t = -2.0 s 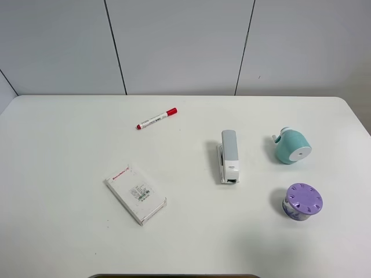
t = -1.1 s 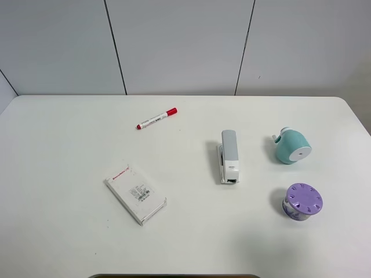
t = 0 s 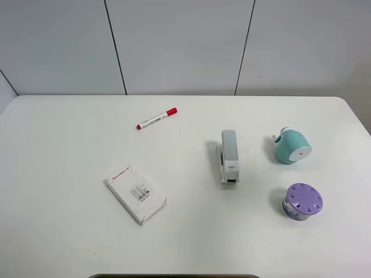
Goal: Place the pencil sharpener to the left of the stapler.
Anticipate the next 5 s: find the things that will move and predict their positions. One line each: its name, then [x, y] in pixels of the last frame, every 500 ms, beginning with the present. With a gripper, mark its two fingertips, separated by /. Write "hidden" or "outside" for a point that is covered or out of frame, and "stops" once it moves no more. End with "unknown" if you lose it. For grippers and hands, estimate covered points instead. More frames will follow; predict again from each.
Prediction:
teal pencil sharpener: [292, 146] [292, 146] [292, 146] [292, 146] [292, 146] [292, 146] [292, 146] [292, 146] [292, 146] [292, 146] [294, 134]
black robot gripper: outside [324, 95]/[369, 84] [299, 118]/[340, 112] [283, 134]/[321, 130] [278, 143]/[316, 138] [274, 152]/[311, 145] [272, 158]/[310, 149] [276, 159]/[308, 150] [278, 159]/[308, 149] [277, 159]/[307, 149] [277, 147]/[309, 138]

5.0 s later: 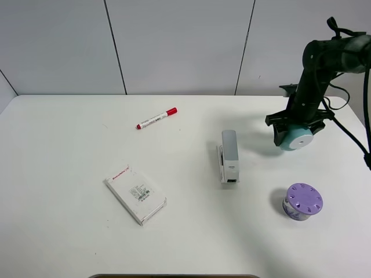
teal pencil sharpener: [294, 133] [296, 118] [280, 104] [239, 91] [203, 116] [191, 138] [187, 150] [188, 158] [189, 161] stops
black robot gripper: [277, 146]/[310, 137] [277, 130]/[312, 122] [261, 117]/[298, 107] [220, 106]/[256, 92] [185, 133]/[217, 113] [175, 154]/[204, 133] [173, 166]/[201, 145] [175, 174]/[201, 153] [176, 177]/[203, 156] stops

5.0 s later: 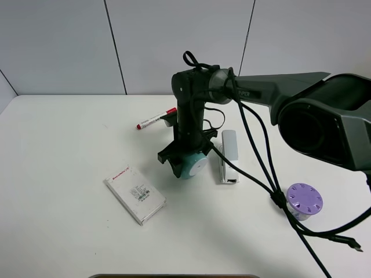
black robot gripper: [178, 178]/[203, 156] [178, 178]/[203, 157] [175, 179]/[203, 160] [174, 176]/[203, 158] [173, 165]/[202, 149] [175, 133]/[207, 117] [186, 85]/[225, 69] [213, 47]/[258, 35] [270, 109]/[296, 106] outside outside

